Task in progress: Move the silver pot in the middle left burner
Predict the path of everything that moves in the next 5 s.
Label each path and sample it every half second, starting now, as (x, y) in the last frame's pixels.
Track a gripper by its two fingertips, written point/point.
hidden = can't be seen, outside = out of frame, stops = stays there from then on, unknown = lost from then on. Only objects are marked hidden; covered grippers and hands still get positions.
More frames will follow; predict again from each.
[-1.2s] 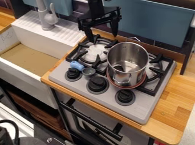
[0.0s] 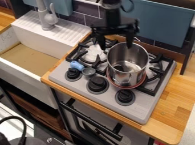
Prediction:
silver pot: (127, 64) (128, 63) (128, 62) (128, 60) (126, 51) (124, 43) (114, 37) (103, 33) (99, 34) (97, 37) (96, 37)
black robot gripper: (103, 50)/(129, 48) (104, 54)/(124, 53) (106, 58)/(119, 58) (106, 60)/(114, 60) (105, 54)/(112, 52) (103, 48)/(109, 45) (95, 43)/(101, 40) (86, 40)/(91, 36) (82, 40)/(88, 37) (81, 44)/(86, 41) (80, 46)/(86, 41)

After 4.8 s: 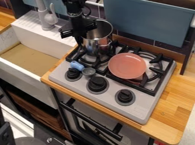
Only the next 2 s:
black robot gripper: (80, 45)/(85, 42) (76, 46)/(89, 40) (70, 44)/(89, 37) (63, 47)/(83, 39) (54, 54)/(75, 47)

